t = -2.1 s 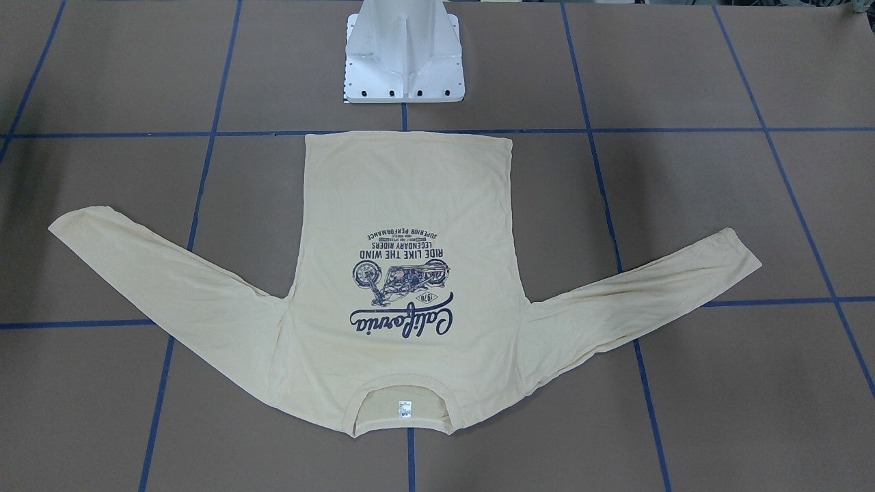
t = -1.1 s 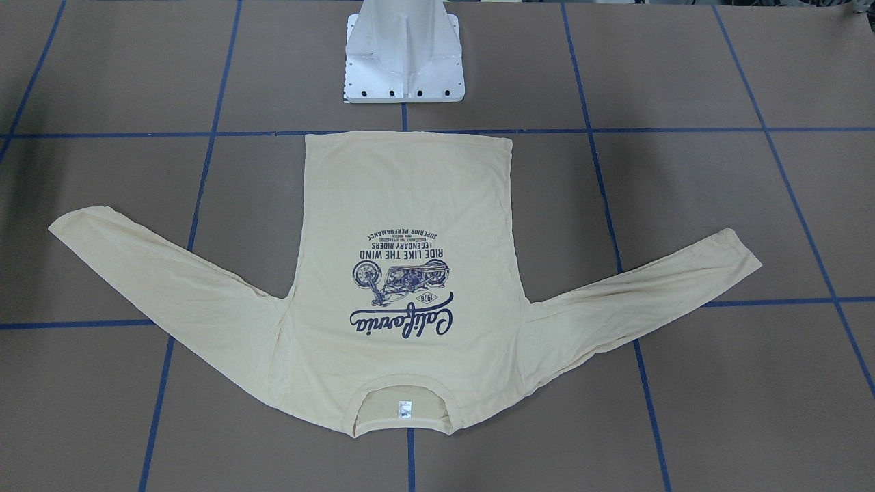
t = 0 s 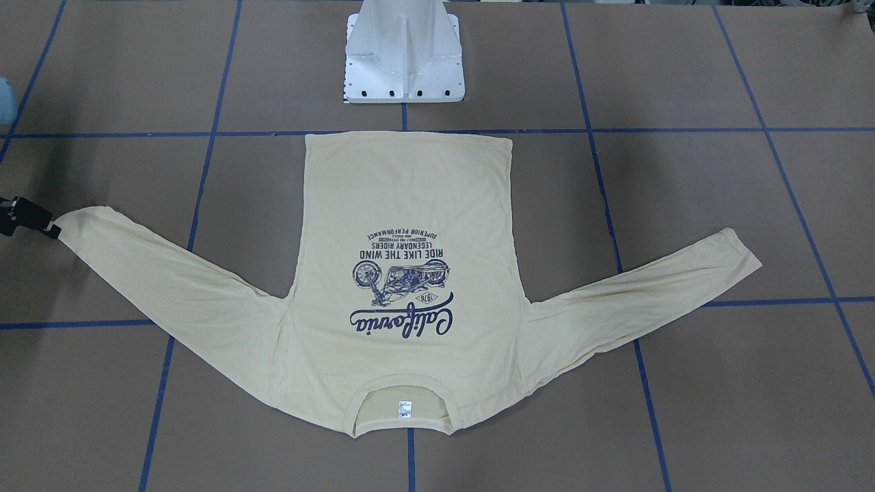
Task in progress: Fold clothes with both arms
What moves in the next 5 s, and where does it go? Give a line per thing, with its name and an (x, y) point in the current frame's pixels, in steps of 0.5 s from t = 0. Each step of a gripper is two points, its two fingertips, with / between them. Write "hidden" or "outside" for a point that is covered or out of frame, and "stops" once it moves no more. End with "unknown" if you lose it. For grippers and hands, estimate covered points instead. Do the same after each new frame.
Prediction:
cream long-sleeve printed shirt: (398, 298) (398, 298) (398, 298) (398, 298) (398, 298) (404, 299) (411, 300) (419, 300) (427, 298) stops
robot's right gripper: (57, 236)/(15, 234) (69, 237)/(33, 233) (67, 234)/(33, 230) (63, 233)/(42, 230) (56, 233)/(55, 233) (80, 232)/(80, 232) (149, 275)/(149, 275) (251, 322)/(251, 322) (409, 336)/(408, 336) (493, 316)/(493, 316) (518, 308)/(518, 308)

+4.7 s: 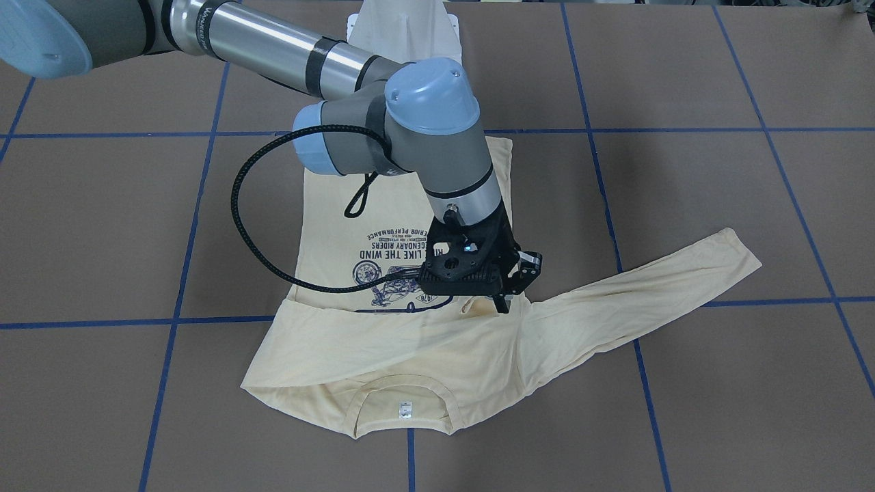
robot's left gripper: outside outside outside outside (857, 266)/(806, 254) (804, 270)/(763, 257) (776, 272)/(750, 264) (773, 274)/(748, 266) (771, 272)/(747, 265) stops
robot's right gripper: (505, 310)/(505, 310) (522, 313)/(520, 313) (566, 317)/(530, 314) (553, 334)/(494, 319) (476, 322)/(421, 306) (414, 318)/(361, 305) (400, 318)/(347, 307) stops

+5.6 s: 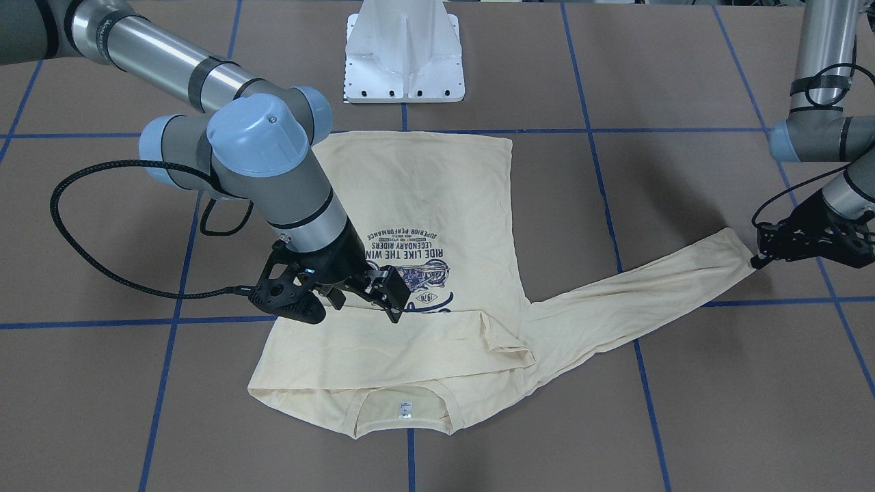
cream long-sleeve printed shirt: (433, 297) (429, 297) (424, 298) (418, 297) (412, 295) (406, 293) stops
robot's left gripper: (754, 266)/(752, 265) (731, 254)/(731, 254) (677, 278)/(677, 278) (538, 295)/(538, 295) (391, 269)/(391, 269) (326, 273)/(326, 273) (317, 274)/(316, 273) (297, 266)/(296, 266) (295, 259)/(264, 252) (356, 246)/(323, 237) (474, 242)/(444, 231)
robot's right gripper: (396, 318)/(344, 307) (378, 319)/(327, 307) (249, 326)/(200, 314) (165, 335)/(116, 323) (152, 338)/(104, 326) (151, 343)/(103, 329) (151, 345)/(103, 331) (133, 352)/(85, 338) (131, 354)/(83, 339) (203, 328)/(159, 311) (286, 235)/(250, 221)

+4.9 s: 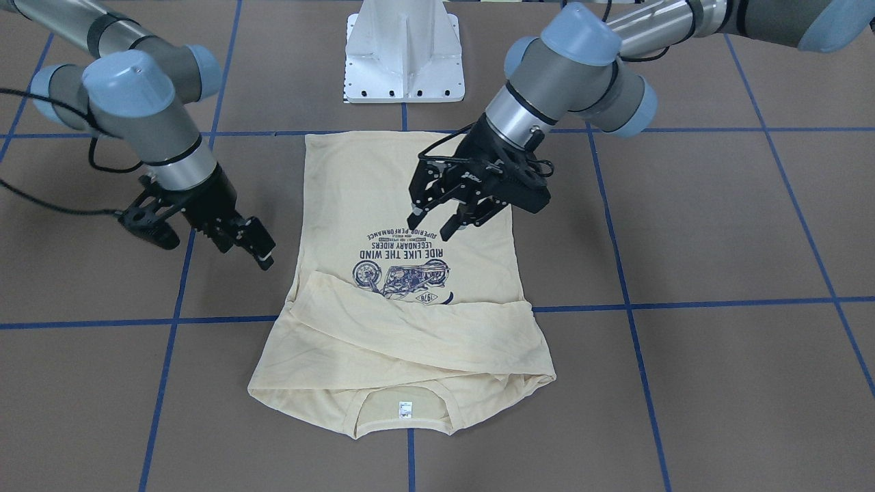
robot's left gripper: (440, 239)/(410, 228) (531, 249)/(501, 238) (540, 252)/(508, 240) (540, 252)/(506, 239) (539, 251)/(506, 239) (539, 251)/(505, 239) (540, 251)/(506, 239) (541, 253)/(506, 242) (542, 256)/(509, 248) (537, 185)/(501, 179) (511, 143)/(479, 142)
robot's right gripper: (268, 268)/(229, 252) (315, 175)/(284, 164) (327, 151)/(299, 139) (326, 149)/(301, 137) (322, 148)/(299, 137) (321, 147)/(300, 136) (321, 146)/(301, 135) (314, 142)/(311, 140) (312, 131)/(311, 131) (302, 128)/(301, 128) (302, 123)/(302, 123)

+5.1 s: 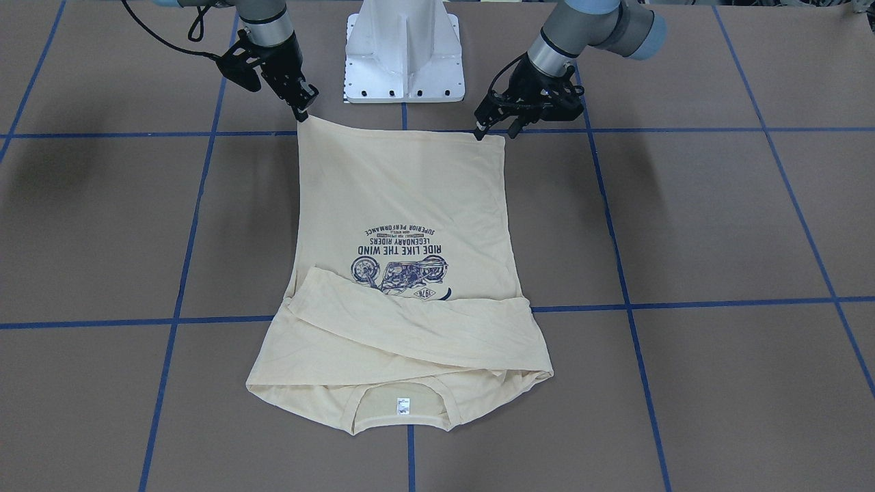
cream long-sleeve printed shirt: (401, 287) (401, 286) (401, 286) (401, 286) (401, 286) (401, 286) (402, 267) (404, 245) (406, 248) (407, 255) (408, 264)
robot's left gripper: (508, 138)/(476, 139) (509, 133)/(482, 137) (508, 136)/(488, 140) (507, 138)/(490, 141) (506, 139)/(490, 142) (499, 141)/(498, 141) (504, 122)/(503, 122) (492, 77)/(491, 77) (483, 59)/(483, 59) (499, 83)/(498, 83) (542, 160)/(541, 160)
robot's right gripper: (303, 121)/(303, 121) (304, 119)/(303, 118) (304, 119)/(303, 118) (303, 119)/(303, 119) (303, 120)/(302, 119) (303, 120)/(302, 120) (303, 119)/(302, 119) (299, 98)/(298, 98) (294, 84)/(294, 83) (292, 117)/(292, 117) (265, 196)/(265, 196)

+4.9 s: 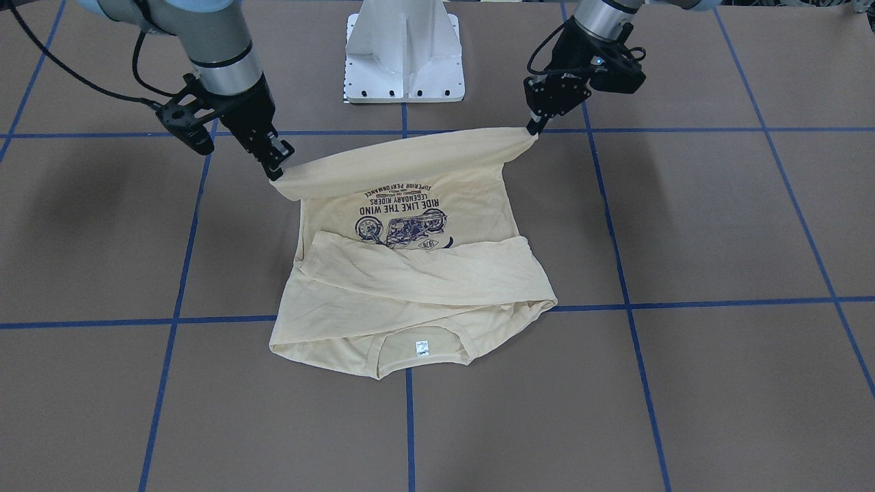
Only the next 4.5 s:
cream long-sleeve printed shirt: (407, 260) (411, 274) (415, 288) (418, 298) (420, 302) (416, 307) stops
robot's left gripper: (531, 133)/(530, 133) (557, 211)/(557, 211) (568, 289)/(567, 290) (573, 329)/(573, 330) (573, 345)/(572, 345) (575, 347)/(566, 350) (575, 341)/(561, 344) (581, 337)/(567, 339) (583, 333)/(568, 335) (588, 333)/(573, 335)
robot's right gripper: (278, 177)/(277, 177) (263, 248)/(262, 247) (272, 341)/(271, 341) (281, 379)/(280, 379) (287, 384)/(286, 383) (301, 392)/(293, 386) (312, 392)/(281, 368) (310, 328)/(285, 305) (311, 281)/(289, 261) (319, 274)/(296, 256)

